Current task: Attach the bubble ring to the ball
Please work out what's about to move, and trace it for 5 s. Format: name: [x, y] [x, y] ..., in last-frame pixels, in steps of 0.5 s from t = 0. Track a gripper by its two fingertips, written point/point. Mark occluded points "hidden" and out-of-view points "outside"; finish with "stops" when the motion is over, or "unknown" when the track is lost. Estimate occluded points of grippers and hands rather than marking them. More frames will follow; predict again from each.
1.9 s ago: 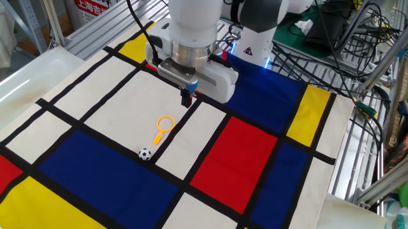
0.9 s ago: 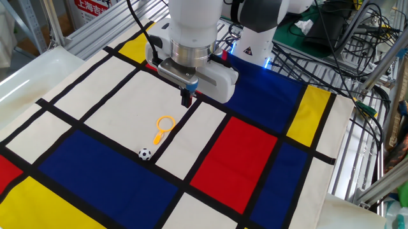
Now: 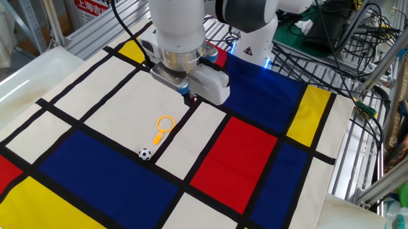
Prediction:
gripper: [190, 104]/[190, 104] [187, 104]/[187, 104] [180, 105]/[180, 105] [180, 105]/[180, 105] [180, 105]/[180, 105] [180, 105]/[180, 105] [176, 107]/[176, 107] [174, 108]/[174, 108] [167, 111]/[167, 111] stops

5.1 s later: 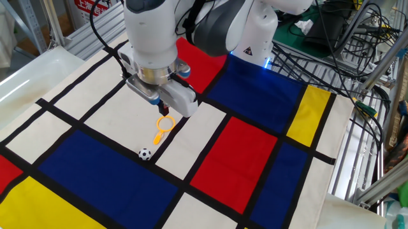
gripper: [164, 113]/[164, 113] [159, 118]/[159, 118] [160, 120]/[160, 120] [160, 123]/[160, 123] [161, 126]/[161, 126] [161, 127]/[161, 127] [160, 130]/[160, 130] [160, 130]/[160, 130] [159, 130]/[159, 130] [160, 130]/[160, 130] [161, 133]/[161, 133]

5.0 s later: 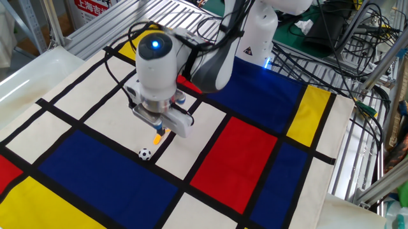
gripper: [161, 133]/[161, 133] [160, 138]/[160, 138] [158, 140]/[158, 140] [157, 140]/[157, 140] [157, 140]/[157, 140] [157, 140]/[157, 140] [157, 140]/[157, 140] [157, 140]/[157, 140] [146, 133]/[168, 146] stops

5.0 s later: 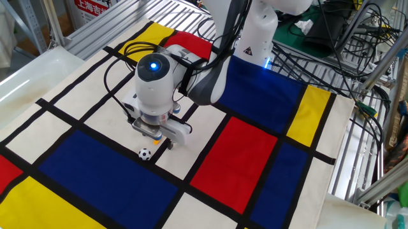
gripper: [147, 135]/[169, 147] [147, 135]/[169, 147] [147, 135]/[169, 147] [156, 140]/[160, 142] [158, 141]/[158, 141] [158, 141]/[158, 141] [158, 141]/[158, 141] [158, 141]/[158, 141] [151, 132]/[172, 146] stops

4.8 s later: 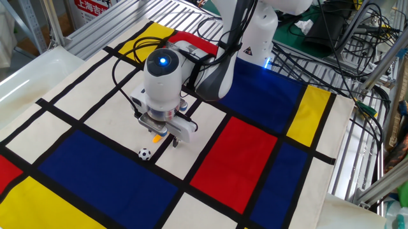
gripper: [153, 132]/[174, 145] [153, 132]/[174, 145] [153, 133]/[175, 146] [153, 134]/[174, 146] [153, 134]/[174, 147] [152, 135]/[174, 147] [152, 135]/[174, 147] [152, 135]/[174, 147] [152, 135]/[174, 147] [152, 135]/[174, 147] [162, 140]/[164, 141]

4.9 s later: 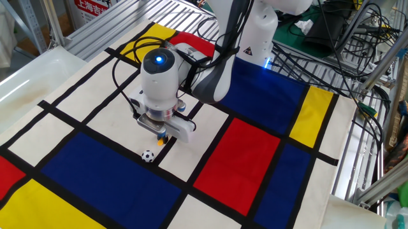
orange bubble ring wand: [168, 131] [168, 127] [168, 126] [166, 129] [164, 133] [157, 138] [146, 144] [141, 149] [141, 154] stops
gripper: [162, 140]/[164, 141] [162, 137]/[164, 138] [161, 135]/[163, 136] [157, 139]/[159, 140] [152, 143]/[154, 145] [146, 147]/[147, 149] [133, 151]/[135, 153] [129, 154]/[130, 156] [129, 161]/[130, 163] stops

